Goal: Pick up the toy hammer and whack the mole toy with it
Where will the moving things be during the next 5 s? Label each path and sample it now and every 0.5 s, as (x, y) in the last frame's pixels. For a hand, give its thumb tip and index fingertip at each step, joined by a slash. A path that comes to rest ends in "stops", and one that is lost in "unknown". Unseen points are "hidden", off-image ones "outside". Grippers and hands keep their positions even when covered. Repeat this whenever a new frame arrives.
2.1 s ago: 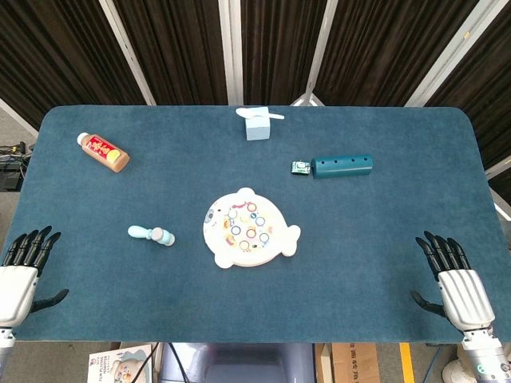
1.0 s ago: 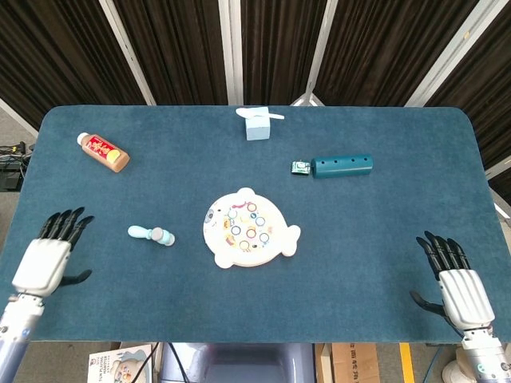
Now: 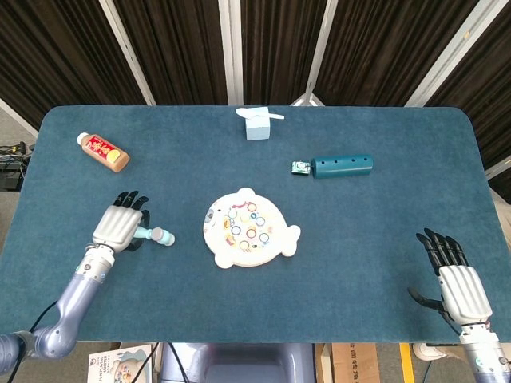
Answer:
light blue toy hammer: (152, 235) (152, 235) (152, 235) (152, 235) (152, 235) (153, 232) (154, 229) (157, 228) (167, 219) (190, 207) (212, 200)
left robot hand: (142, 240)/(147, 226) (149, 241)/(154, 227) (154, 242)/(159, 227) (155, 242)/(160, 227) (155, 242)/(159, 227) (155, 238)/(160, 224) (156, 235)/(161, 221) (160, 234)/(163, 220) (170, 226)/(174, 211) (191, 215)/(197, 199) (212, 209)/(220, 192)

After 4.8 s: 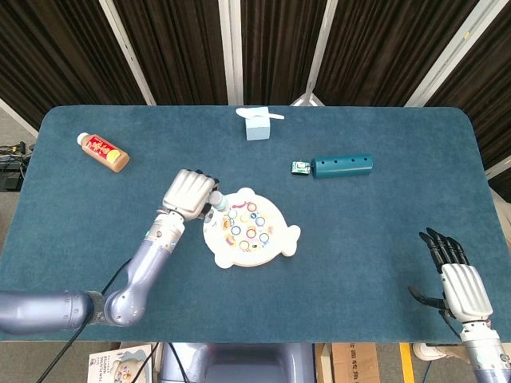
light blue toy hammer: (207, 199) (220, 201) (216, 203) (220, 205) (222, 202) (231, 204) (234, 207) (235, 208) (236, 207) (216, 206) (171, 216)
left robot hand: (207, 209)/(215, 191) (219, 210)/(227, 193) (216, 211)/(223, 195) (219, 213)/(228, 197) (223, 211)/(231, 194) (231, 213)/(239, 197) (234, 216)/(242, 199) (235, 217)/(243, 201) (236, 216)/(244, 199) (217, 215)/(225, 199) (175, 223)/(178, 207)

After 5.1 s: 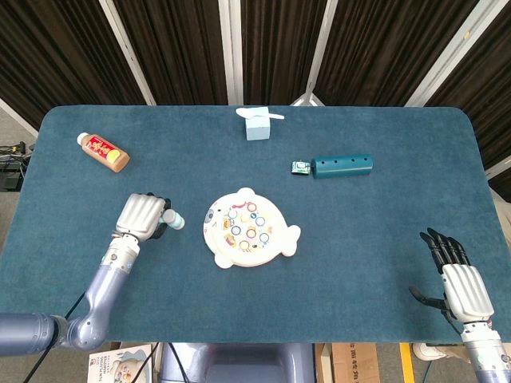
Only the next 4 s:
light blue toy hammer: (161, 219) (157, 229) (156, 232) stops
left robot hand: (165, 225)/(168, 209) (161, 235)/(164, 220) (160, 240)/(163, 225) (157, 243)/(161, 227) (153, 244)/(158, 228) (155, 240)/(158, 225) (154, 239)/(157, 223) (153, 237)/(155, 221) (151, 239)/(154, 216)

